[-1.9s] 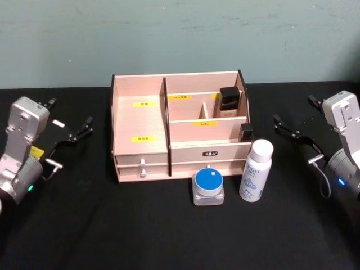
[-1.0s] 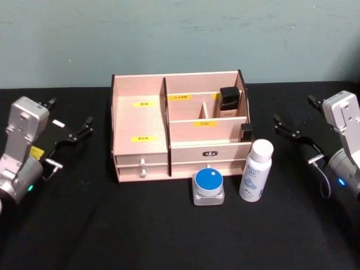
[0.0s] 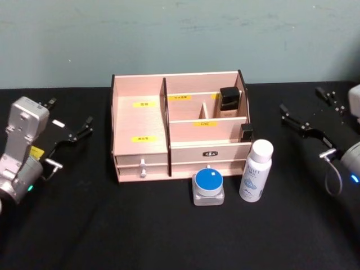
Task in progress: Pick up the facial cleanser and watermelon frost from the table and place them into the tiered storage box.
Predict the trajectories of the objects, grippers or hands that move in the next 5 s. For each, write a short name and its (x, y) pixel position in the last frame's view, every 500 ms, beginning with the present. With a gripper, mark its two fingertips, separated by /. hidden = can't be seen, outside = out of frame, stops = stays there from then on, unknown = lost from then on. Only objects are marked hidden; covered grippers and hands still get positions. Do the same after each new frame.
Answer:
robot's right gripper: (284, 107)/(319, 90) (294, 111)/(330, 90) (287, 145)/(320, 122) (277, 171)/(307, 148) (267, 182)/(295, 161) (257, 180)/(284, 160) (250, 174)/(277, 155) (246, 171)/(273, 151) (244, 171)/(271, 151) (245, 170)/(270, 151) (249, 166)/(265, 154)

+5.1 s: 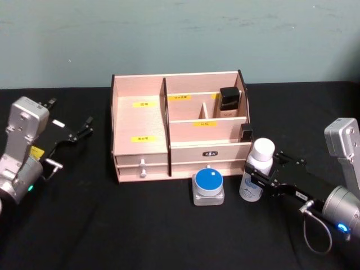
white cleanser bottle: (257, 170) (254, 163) (248, 148) (235, 126) (215, 101) (200, 88) (194, 85) (192, 86) (191, 88) (191, 97) (189, 103)
robot's right gripper: (249, 166)/(265, 154) (249, 166)/(265, 154) (246, 156)/(262, 143) (225, 122)/(242, 107) (202, 95)/(219, 81) (190, 82)/(207, 70) (185, 80)/(202, 68) (183, 82)/(199, 70) (183, 83)/(199, 71) (182, 95)/(198, 84) (180, 100)/(196, 88)

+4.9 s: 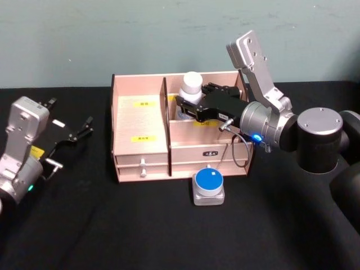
robot's right gripper: (180, 100)/(196, 88) (177, 102)/(200, 85) (183, 98)/(210, 77) (208, 136)/(235, 111) (220, 187)/(245, 160) (218, 208)/(242, 181) (208, 203)/(231, 177) (201, 198)/(225, 172) (199, 194)/(222, 169) (197, 191)/(220, 167) (198, 190)/(218, 168)

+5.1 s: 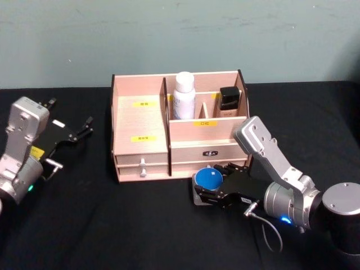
clear jar with blue lid: (208, 187) (207, 186) (198, 179) (173, 161) (163, 144) (153, 128) (148, 122) stops
robot's right gripper: (199, 189)/(217, 169) (200, 188)/(217, 170) (193, 181)/(210, 161) (160, 162)/(179, 141) (139, 138)/(159, 119) (140, 120)/(161, 102) (137, 122)/(157, 105) (137, 122)/(157, 106) (136, 123)/(158, 105) (137, 108)/(166, 86) (177, 69)/(212, 47)

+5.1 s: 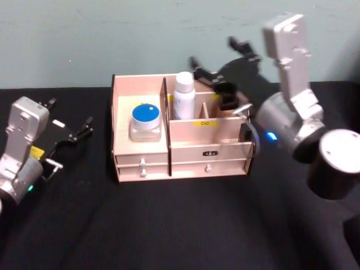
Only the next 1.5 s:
robot's right gripper: (195, 61)/(232, 41) (266, 59)/(307, 49) (270, 89)/(308, 81) (269, 95)/(305, 87)

